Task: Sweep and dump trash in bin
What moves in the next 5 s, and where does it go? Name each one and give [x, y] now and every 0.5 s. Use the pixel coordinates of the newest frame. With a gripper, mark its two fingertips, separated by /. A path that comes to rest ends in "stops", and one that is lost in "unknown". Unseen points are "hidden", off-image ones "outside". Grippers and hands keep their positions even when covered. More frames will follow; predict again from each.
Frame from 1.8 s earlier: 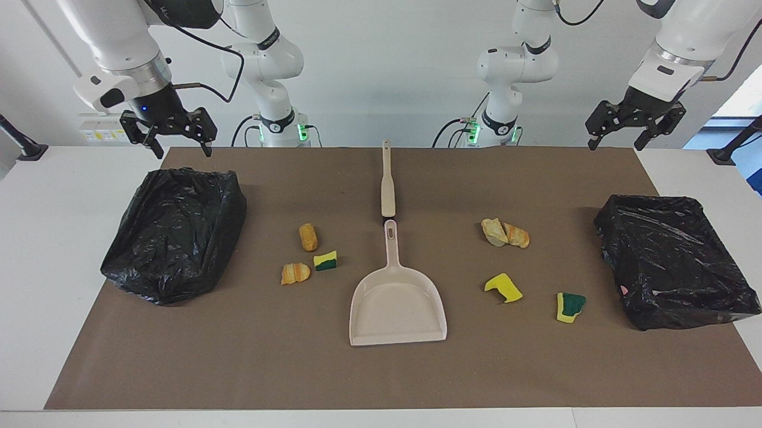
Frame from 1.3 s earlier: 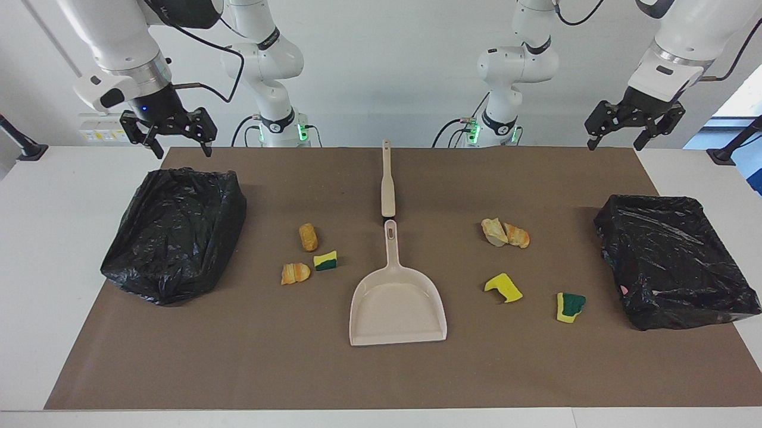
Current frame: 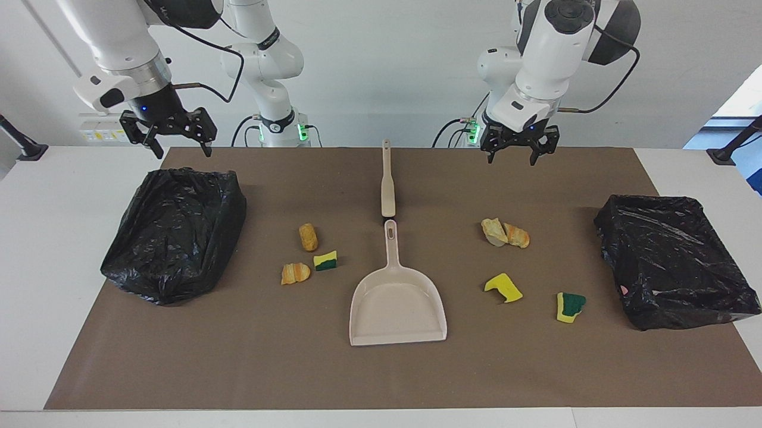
beige hand brush: [387, 187] [387, 187] [387, 187] [387, 187] [387, 187] [387, 187] [387, 187] [387, 187] [390, 187] [423, 194] [457, 201]
robot's left gripper: [493, 161]/[532, 162] [457, 158]/[493, 161] [421, 157]/[455, 160] [397, 163]/[428, 165] [376, 161]/[405, 164] [376, 160]/[403, 163] [379, 162]/[401, 163] [384, 164]/[392, 164] [387, 163]/[394, 163] [416, 163]/[423, 163] [457, 166]/[466, 167]
robot's right gripper: [163, 155]/[207, 154] [162, 155]/[207, 154] [173, 162]/[216, 161] [187, 178]/[229, 175] [222, 193]/[264, 190] [284, 214]/[324, 213] [341, 230]/[378, 228] [365, 244]/[401, 241] [373, 248]/[407, 243] stops

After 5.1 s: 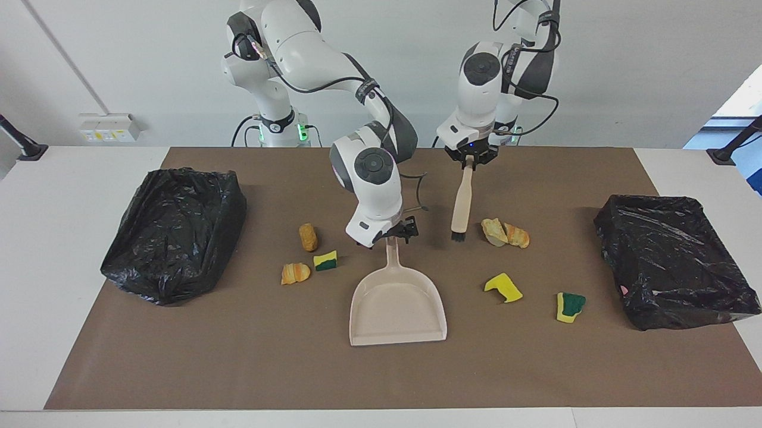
beige dustpan: [396, 302] [396, 302] [396, 302] [398, 302] [406, 301] [414, 289] [411, 267] [408, 247] [404, 238] stops
beige hand brush: [462, 202] [517, 236] [570, 279] [593, 298] [601, 297] [587, 288] [554, 275] [517, 259] [507, 243] [529, 225] [541, 216]
yellow sponge piece: [504, 287] [504, 287] [504, 287] [504, 287] [504, 287] [504, 287] [495, 283] [470, 274] [458, 268] stops
green and yellow sponge piece: [570, 307] [570, 307] [570, 307] [570, 307] [570, 307] [562, 304] [534, 293] [495, 276] [480, 269] stops
robot's left gripper: [465, 169]/[474, 170] [516, 198]/[525, 200] [564, 237]/[575, 239] [583, 253]/[593, 254] [599, 256]/[610, 258] [587, 246]/[597, 248] [554, 235]/[563, 237] [519, 220]/[528, 223] [505, 203]/[514, 204] [519, 190]/[528, 190] [526, 186]/[534, 184]
robot's right gripper: [372, 247]/[405, 242] [376, 239]/[408, 234] [379, 245]/[407, 240] [382, 245]/[404, 241] [388, 243]/[399, 241] [389, 236]/[400, 231] [354, 225]/[362, 218] [350, 224]/[355, 215] [348, 219]/[352, 210] stops

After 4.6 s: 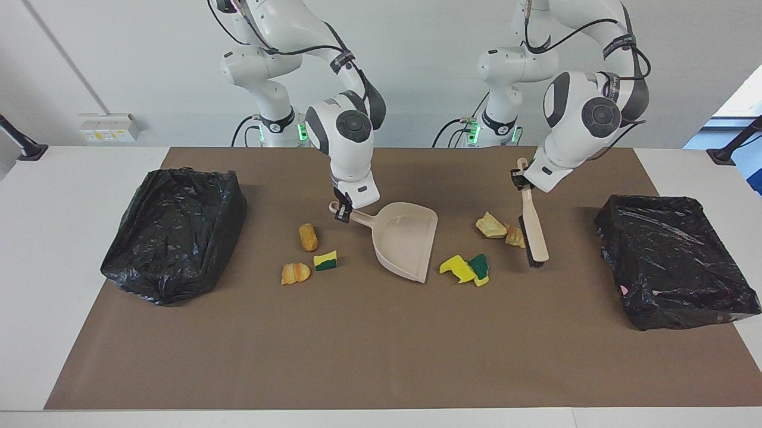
beige hand brush: [532, 224] [542, 216] [522, 208] [498, 214] [470, 224] [439, 227] [432, 230] [443, 236] [458, 254] [476, 283] [468, 283]
yellow sponge piece: [457, 267] [457, 267] [457, 267] [456, 269] [450, 277] [441, 288] stops
green and yellow sponge piece: [479, 269] [479, 269] [479, 269] [478, 270] [470, 272] [456, 271] stops
pale bread chunk: [491, 225] [491, 225] [488, 226] [476, 227] [450, 228] [419, 224] [404, 225] stops
golden croissant piece: [517, 235] [517, 235] [513, 237] [496, 243] [462, 248] [425, 245] [406, 246] [401, 247] stops
robot's left gripper: [520, 189]/[529, 188] [525, 186]/[532, 183] [501, 181]/[508, 177] [476, 190]/[484, 188] [453, 194]/[460, 193] [428, 194]/[436, 194] [419, 196]/[427, 197] [430, 194]/[439, 196] [479, 219]/[488, 222] [490, 249]/[499, 252] [479, 247]/[488, 251]

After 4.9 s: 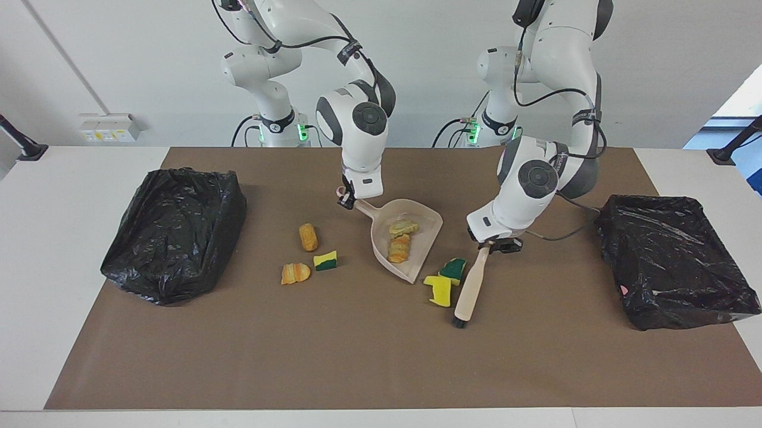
beige dustpan: [401, 233] [401, 233] [401, 233] [401, 233] [401, 233] [394, 233] [358, 225] [299, 224] [234, 221] [165, 209] [128, 197]
beige hand brush: [470, 287] [451, 262] [432, 242] [424, 232] [446, 220] [462, 214] [458, 199] [438, 182] [418, 171] stops
yellow sponge piece: [439, 290] [428, 271] [414, 249] [404, 244] [410, 248] [403, 248] [368, 242] [307, 241] [240, 240] [170, 227] [139, 218]
green and yellow sponge piece: [452, 271] [441, 252] [432, 226] [425, 220] [425, 222] [418, 222] [386, 214] [333, 211] [274, 209] [204, 198] [174, 189]
pale bread chunk: [404, 227] [403, 227] [400, 226] [396, 221] [396, 222] [389, 221] [355, 213] [299, 209] [238, 207] [168, 196] [140, 187]
golden croissant piece: [399, 247] [398, 247] [395, 247] [386, 243] [387, 243] [378, 241] [341, 234] [279, 232] [215, 229] [143, 217] [111, 208]
robot's left gripper: [482, 249]/[491, 253] [466, 228]/[474, 232] [444, 210]/[452, 213] [434, 197]/[442, 200] [451, 182]/[460, 185] [453, 177]/[462, 177] [446, 165]/[455, 164] [428, 149]/[436, 149] [404, 145]/[412, 145] stops
robot's right gripper: [350, 208]/[355, 200] [350, 208]/[355, 200] [350, 208]/[355, 200] [350, 208]/[355, 200] [350, 208]/[355, 200] [342, 204]/[348, 196] [301, 191]/[309, 182] [240, 184]/[249, 176] [181, 181]/[192, 172] [102, 168]/[114, 160] [52, 156]/[63, 148]

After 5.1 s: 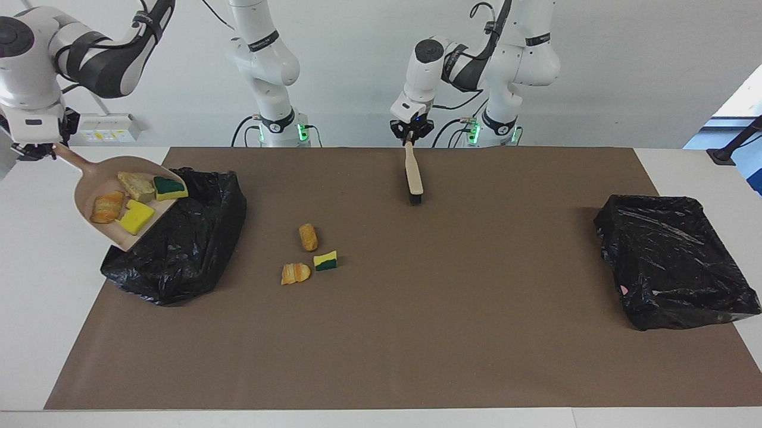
beige dustpan: [123, 195] [126, 197] [111, 196] [117, 193] [161, 200] [227, 230] [309, 255] [379, 269] [413, 281] [419, 289] [421, 289]
yellow sponge piece: [136, 216] [172, 230] stops
green and yellow sponge piece: [170, 188] [204, 196] stops
pale bread chunk: [137, 185] [172, 200] [192, 202] stops
golden croissant piece: [107, 207] [154, 219] [164, 221] stops
robot's left gripper: [402, 145]/[410, 145] [398, 145]/[415, 145] [396, 155]/[424, 156] [432, 171]/[465, 173] [483, 174]/[521, 176] [541, 161]/[584, 164] [555, 150]/[599, 153] [562, 149]/[606, 151] [570, 149]/[614, 151] [577, 150]/[621, 151] [586, 149]/[630, 148]
robot's right gripper: [50, 156]/[61, 147] [45, 162]/[54, 152] [27, 159]/[36, 149] [33, 143]/[44, 133] [93, 140]/[107, 133] [187, 166]/[201, 162] [288, 189]/[301, 187] [371, 206]/[383, 205] [409, 223]/[420, 222] [413, 230]/[424, 230] [410, 231]/[429, 229]

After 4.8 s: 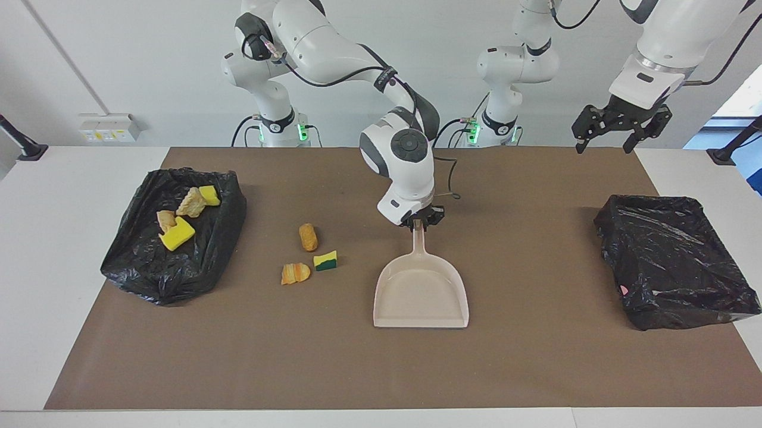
beige hand brush: [408, 170] [408, 170] [408, 170] [408, 170] [408, 170] [408, 170] [408, 170] [408, 170] [405, 171] [399, 172] [365, 177]
robot's left gripper: [584, 150]/[628, 149] [587, 149]/[632, 148] [581, 153]/[626, 153] [521, 192]/[564, 197] [474, 226]/[514, 230] [424, 243]/[460, 246] [409, 247]/[443, 250] [407, 247]/[436, 250] [414, 250]/[428, 251] [426, 248]/[438, 250] [444, 242]/[455, 247]
robot's right gripper: [413, 230]/[424, 230] [401, 226]/[435, 223] [351, 200]/[388, 202] [359, 153]/[394, 152] [366, 128]/[396, 127] [384, 136]/[412, 137] [393, 147]/[419, 149] [396, 142]/[421, 144] [403, 145]/[413, 146] [398, 146]/[406, 147] [370, 141]/[378, 142]

